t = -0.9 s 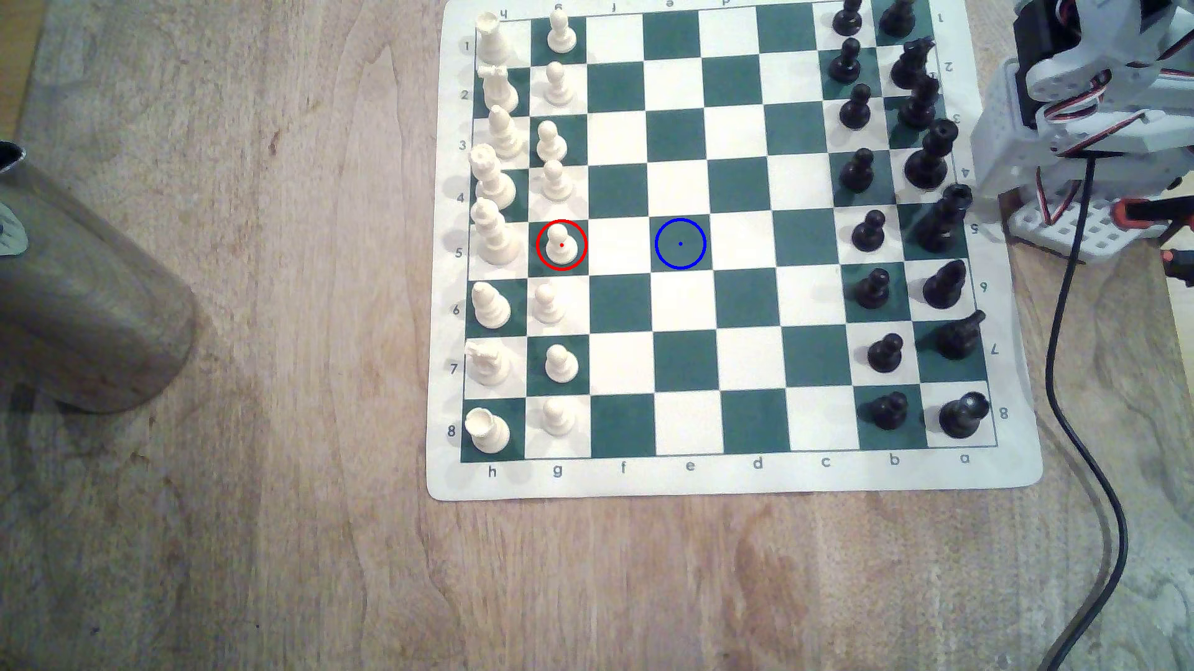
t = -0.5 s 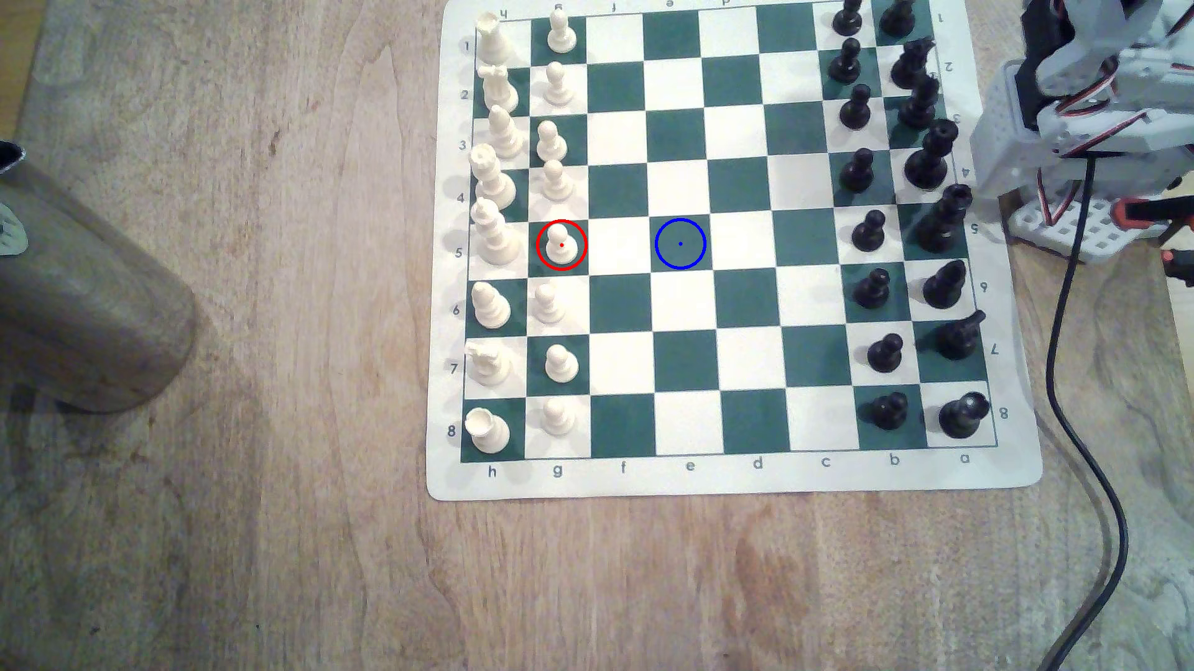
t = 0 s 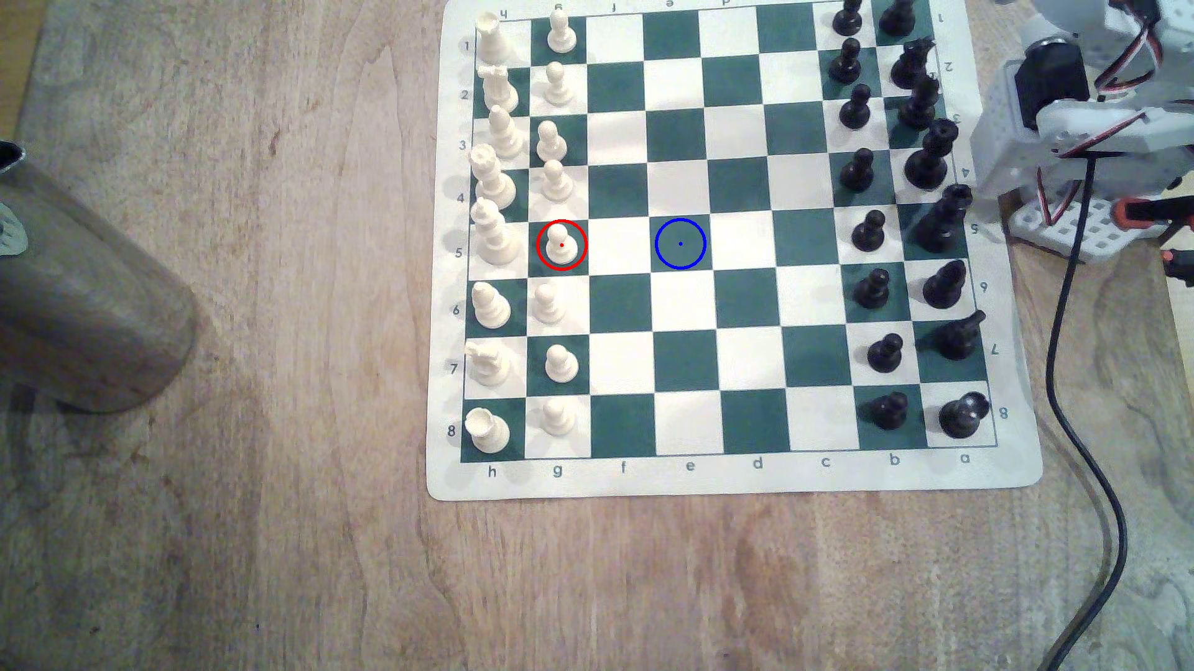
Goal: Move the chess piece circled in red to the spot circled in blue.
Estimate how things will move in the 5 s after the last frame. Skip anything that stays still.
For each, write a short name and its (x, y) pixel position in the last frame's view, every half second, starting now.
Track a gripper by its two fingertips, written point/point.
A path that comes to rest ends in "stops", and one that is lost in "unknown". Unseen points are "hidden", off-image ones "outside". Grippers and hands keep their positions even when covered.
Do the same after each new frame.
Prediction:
white pawn: (562, 244) (562, 244) (562, 244) (562, 244) (562, 244) (562, 244) (562, 244) (562, 244) (562, 244) (562, 243) (562, 213)
gripper: outside outside (726, 149)/(724, 135) (679, 184)/(675, 160) (640, 215)/(636, 188) (594, 238)/(590, 207) (578, 234)/(575, 201) (554, 245)/(551, 214) (552, 257)/(549, 230) (546, 255)/(545, 245) (542, 243)/(542, 233)

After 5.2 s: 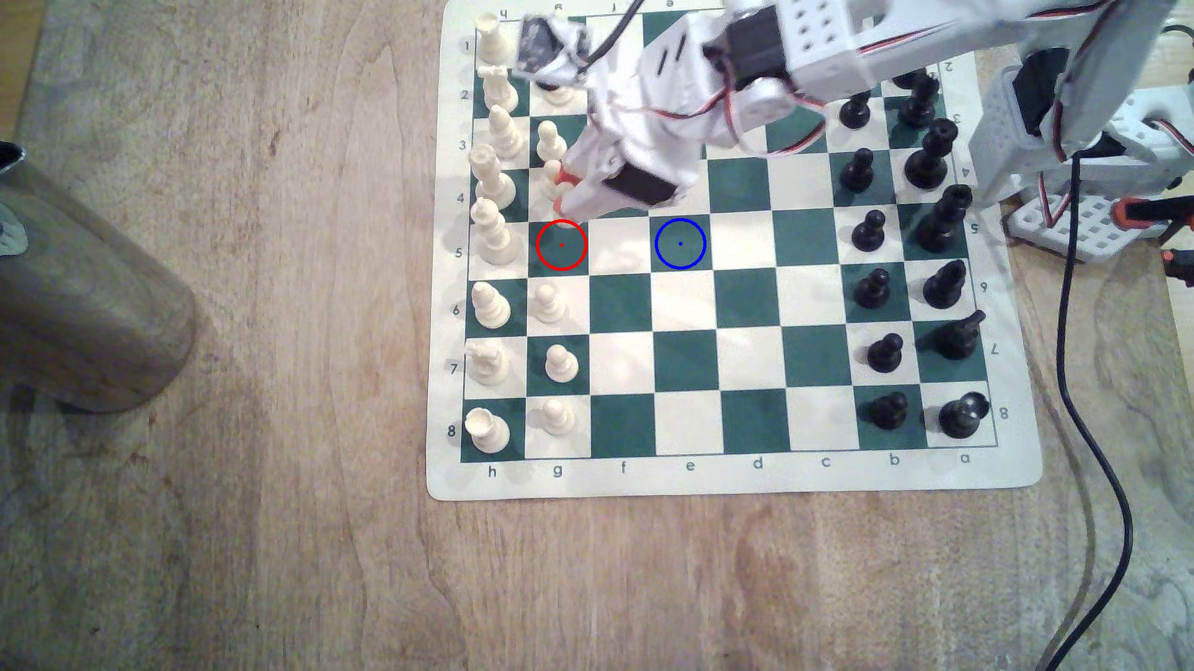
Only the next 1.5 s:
white pawn: (562, 194) (651, 188) (674, 219) (684, 237)
gripper: (553, 213)/(553, 203) (639, 195)/(638, 185) (664, 230)/(662, 221) (668, 247)/(666, 238)

